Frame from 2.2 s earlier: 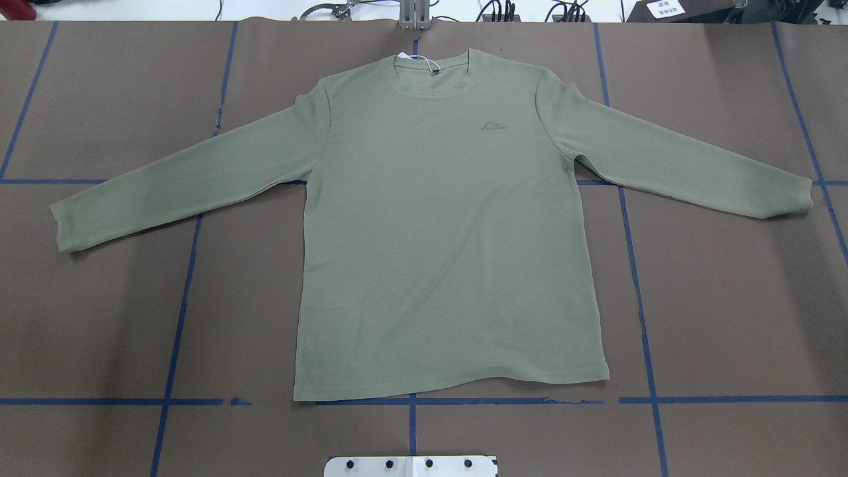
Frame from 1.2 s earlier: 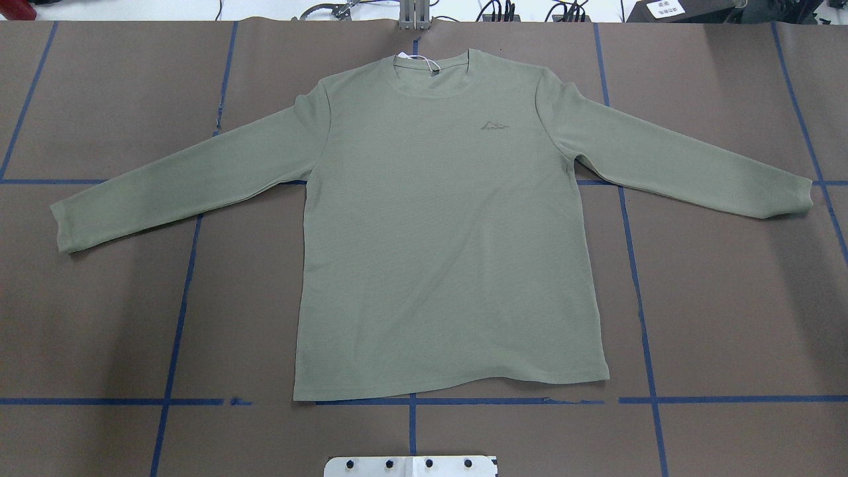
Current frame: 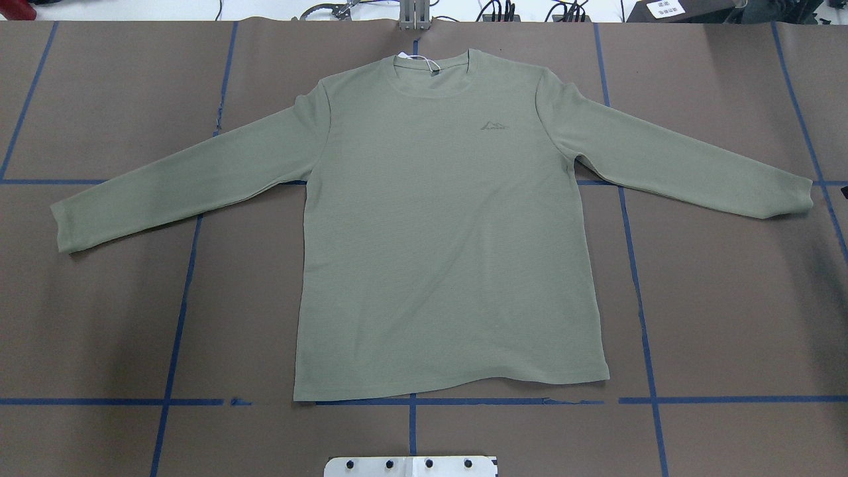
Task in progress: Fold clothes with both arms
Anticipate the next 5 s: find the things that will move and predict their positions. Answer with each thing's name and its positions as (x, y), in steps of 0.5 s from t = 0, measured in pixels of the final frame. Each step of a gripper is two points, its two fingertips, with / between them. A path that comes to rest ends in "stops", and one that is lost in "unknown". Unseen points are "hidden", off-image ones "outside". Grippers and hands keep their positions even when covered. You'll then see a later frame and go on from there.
robot's right gripper: (843, 195)/outside (810, 202)/outside (793, 207)/(831, 194) (794, 211)/(832, 198) (797, 212)/(823, 203) (806, 209)/(806, 209) (800, 210)/(804, 208) (791, 208)/(819, 198) (787, 191)/(824, 180) (793, 199)/(831, 189) (789, 200)/(827, 189)

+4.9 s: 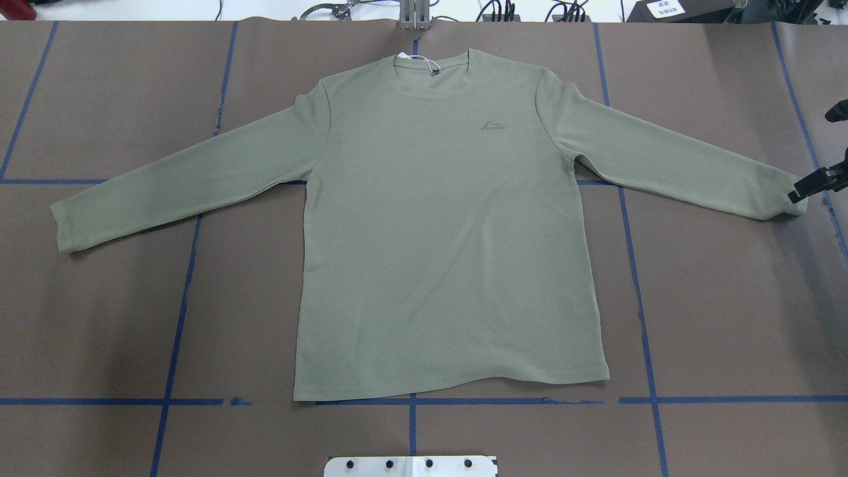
green long-sleeve shirt: (441, 219) (441, 219) (441, 219) (441, 219) (441, 219) (441, 219) (440, 219) (439, 218) (435, 218) (428, 219) (419, 222)
robot's right gripper: (791, 200)/(829, 189) (787, 201)/(824, 190) (786, 202)/(823, 191) (786, 202)/(819, 193) (786, 203)/(818, 195) (785, 205)/(815, 196) (793, 203)/(800, 201) (788, 197)/(790, 197) (757, 152)/(758, 151) (674, 93)/(676, 93) (548, 89)/(551, 88)

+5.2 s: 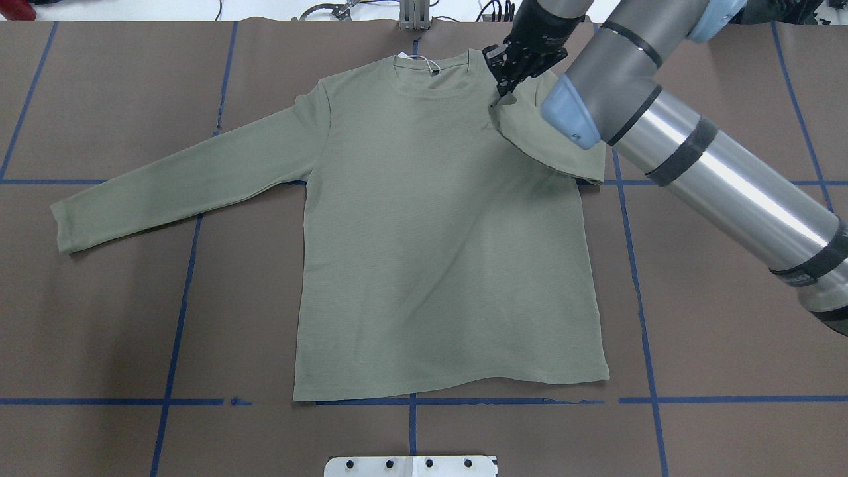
robot's left gripper: outside outside outside outside outside outside outside outside/(37, 196) (18, 227)/(67, 218) (20, 227)/(68, 218) (30, 233)/(78, 223)
robot's right gripper: (502, 94)/(504, 93) (408, 134)/(410, 133) (375, 174)/(378, 174) (318, 187)/(343, 181) (294, 190)/(346, 181) (329, 158)/(380, 154) (419, 129)/(471, 127) (522, 131)/(574, 125) (548, 144)/(599, 137) stops

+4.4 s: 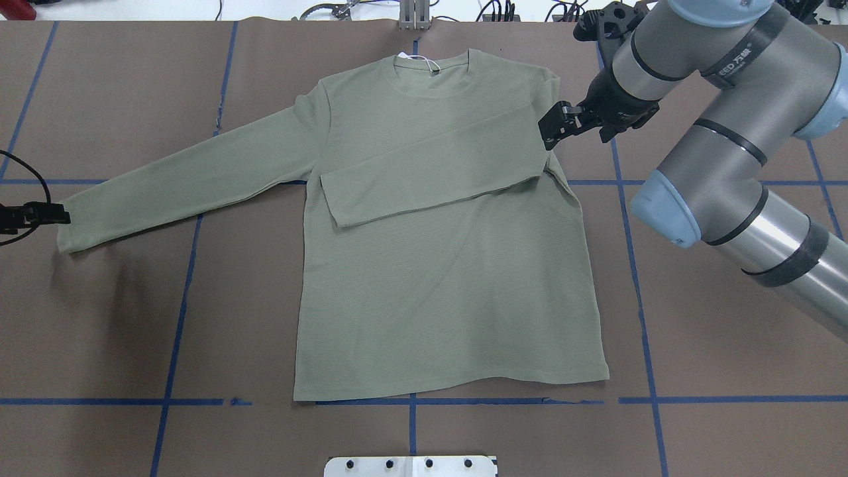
robot's left gripper: (18, 228)/(67, 219) (28, 230)/(76, 221) (33, 236)/(81, 226) (33, 238)/(80, 228) (35, 239)/(80, 230) (42, 240)/(81, 231) (55, 239)/(78, 232) (66, 234)/(76, 231) (77, 229)/(78, 228) (130, 193)/(131, 192) (211, 140)/(212, 140)
robot's right gripper: (547, 146)/(598, 139) (547, 146)/(598, 140) (545, 150)/(596, 143) (541, 155)/(592, 148) (540, 157)/(591, 150) (540, 157)/(591, 150) (540, 158)/(591, 151) (541, 158)/(591, 151) (546, 160)/(597, 153) (565, 154)/(616, 149) (599, 146)/(651, 143)

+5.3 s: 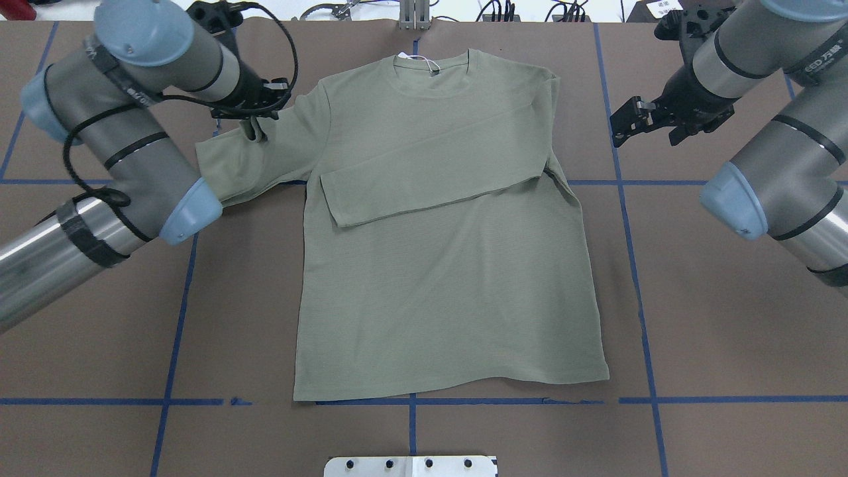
robot's left gripper: (276, 114)/(277, 114) (415, 100)/(416, 100) (535, 141)/(536, 140) (554, 161)/(560, 158) (555, 175)/(601, 157) (450, 182)/(501, 172) (339, 200)/(389, 200) (286, 220)/(334, 222) (257, 231)/(304, 233) (250, 232)/(298, 235) (250, 232)/(298, 235)
robot's right gripper: (616, 144)/(668, 142) (676, 152)/(726, 150) (721, 160)/(771, 158) (724, 162)/(774, 160) (718, 158)/(767, 157) (712, 158)/(760, 157) (707, 166)/(756, 164) (700, 203)/(751, 202) (653, 277)/(703, 278) (598, 338)/(647, 339) (565, 342)/(617, 342)

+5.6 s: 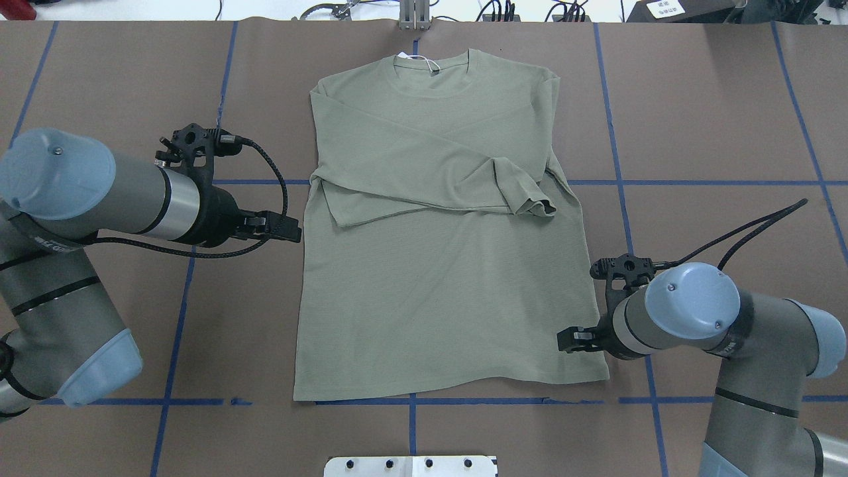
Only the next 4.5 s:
robot's left gripper: (251, 232)/(299, 235) (250, 233)/(298, 236) (251, 233)/(299, 235) (250, 232)/(299, 235) (250, 232)/(298, 234) (243, 254)/(292, 252) (285, 350)/(337, 341) (293, 374)/(346, 365) (282, 371)/(333, 362) (285, 371)/(322, 365)
robot's right gripper: (569, 350)/(620, 349) (572, 360)/(621, 358) (578, 363)/(619, 362) (587, 366)/(612, 366) (595, 367)/(597, 367) (589, 365)/(591, 365) (589, 356)/(590, 356) (584, 350)/(585, 351) stops

